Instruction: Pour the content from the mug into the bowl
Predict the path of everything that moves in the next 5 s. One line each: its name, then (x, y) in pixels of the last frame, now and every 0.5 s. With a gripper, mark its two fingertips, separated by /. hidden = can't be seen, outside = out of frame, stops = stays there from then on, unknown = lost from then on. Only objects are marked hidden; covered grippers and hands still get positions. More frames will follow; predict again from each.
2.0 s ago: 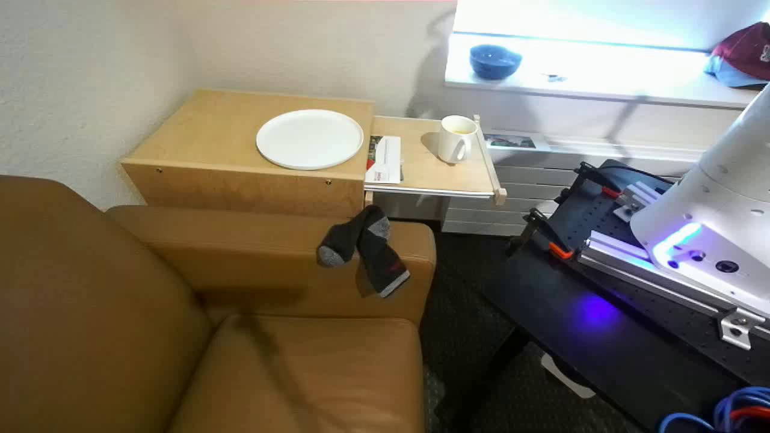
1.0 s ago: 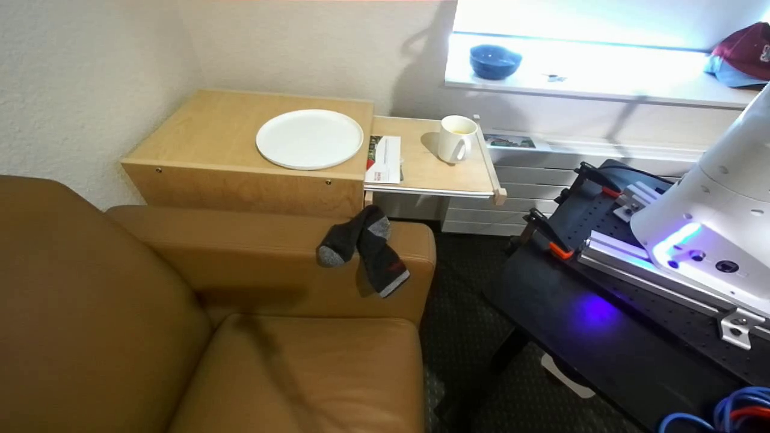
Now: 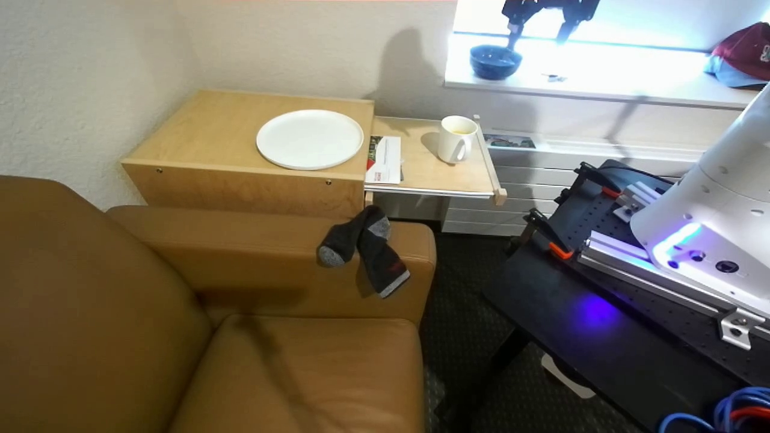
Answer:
gripper: (554, 46)/(512, 47) (534, 63)/(492, 63) (504, 113)/(466, 117) (511, 129)/(473, 136) (507, 125)/(468, 129) (495, 142)/(457, 143) (492, 143)/(455, 145) (484, 141)/(448, 143) (480, 153)/(446, 154) (478, 151)/(443, 151) (473, 152)/(446, 152)

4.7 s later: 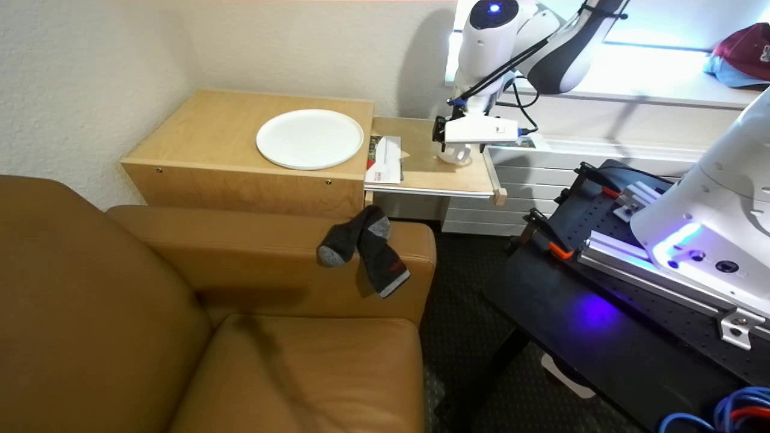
white mug: (456, 138) (456, 138) (457, 139) (461, 137) (474, 127) (487, 105) (507, 54) (526, 7) (523, 0) (512, 21) (501, 25)
gripper: (477, 150)/(442, 150) (469, 153)/(449, 153) (462, 154)/(457, 154) (463, 154)/(458, 154) (476, 142)/(470, 142) (493, 110)/(487, 109) (506, 67)/(500, 65) outside outside (519, 17)/(514, 15) (492, 19)/(488, 16)

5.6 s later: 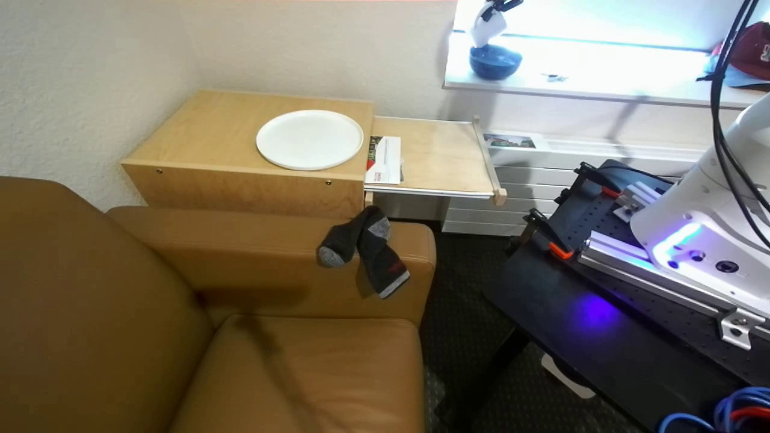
white mug: (488, 25) (484, 40) (485, 38) (476, 36) (486, 33) (492, 20) (486, 20) (503, 11) (530, 1) (537, 8) (530, 24)
gripper: (485, 21)/(481, 18) (480, 36)/(477, 33) (479, 30)/(478, 27) (473, 22)/(472, 19) (484, 21)/(483, 18) (500, 2)/outside (488, 5)/(488, 2) outside outside (555, 1)/outside (563, 5)/(557, 4)

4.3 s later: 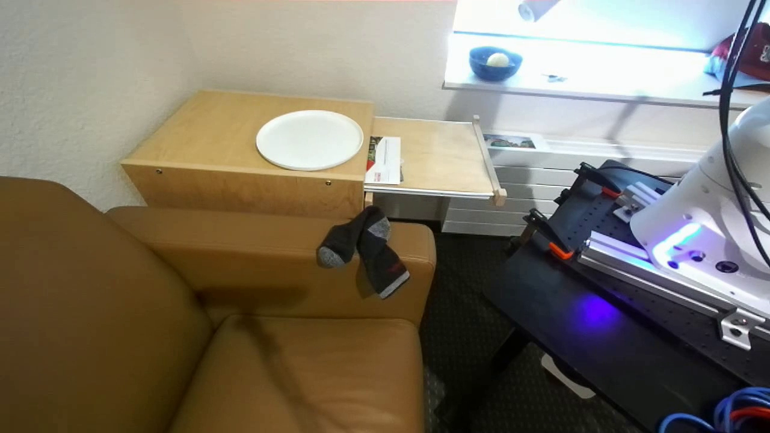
white mug: (540, 1) (533, 16) (527, 32) (508, 54) (487, 77) (472, 97) (457, 115) (446, 130) (443, 136) (443, 142) (444, 143)
gripper: outside (562, 5)/(555, 4) (543, 21)/(537, 20) (510, 53)/(504, 53) (489, 94)/(483, 94) (487, 100)/(480, 100) (468, 118)/(462, 119) (450, 145)/(444, 146) (449, 149)/(443, 149) (450, 154)/(444, 154) (449, 160)/(439, 160)

